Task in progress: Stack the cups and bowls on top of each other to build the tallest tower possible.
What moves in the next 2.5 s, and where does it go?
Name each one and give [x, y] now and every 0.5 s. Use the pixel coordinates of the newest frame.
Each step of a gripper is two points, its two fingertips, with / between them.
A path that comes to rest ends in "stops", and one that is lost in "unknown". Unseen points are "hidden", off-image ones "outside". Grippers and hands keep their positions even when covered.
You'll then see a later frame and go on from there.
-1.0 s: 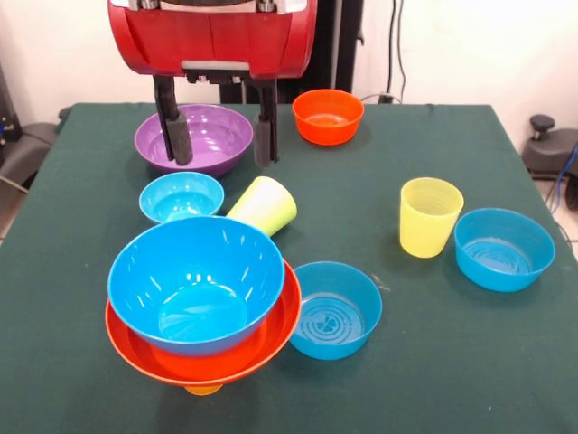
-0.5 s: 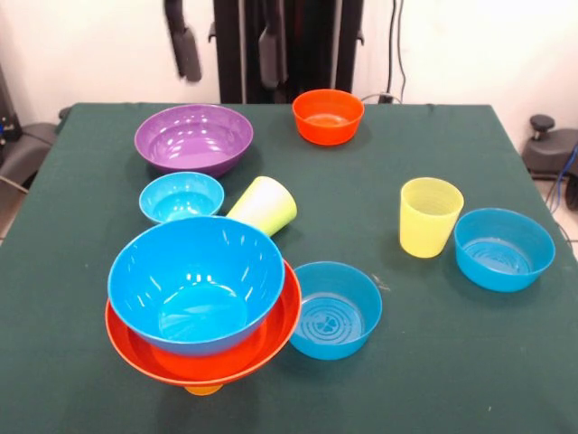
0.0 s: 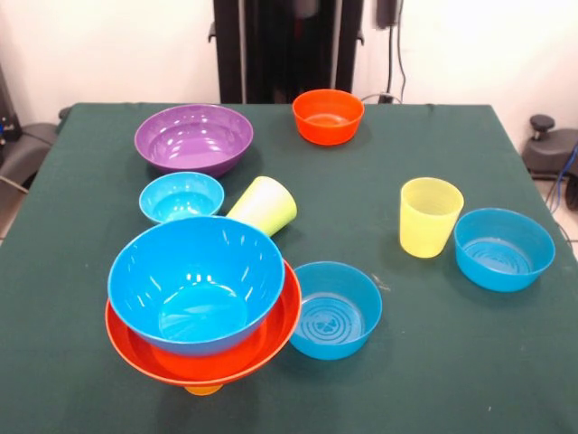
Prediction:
gripper: [365, 31]/[306, 22] [464, 22]/[415, 5] [455, 47]/[412, 28] [421, 90]/[383, 68] [411, 112]/[375, 89] [427, 83]/[393, 62]

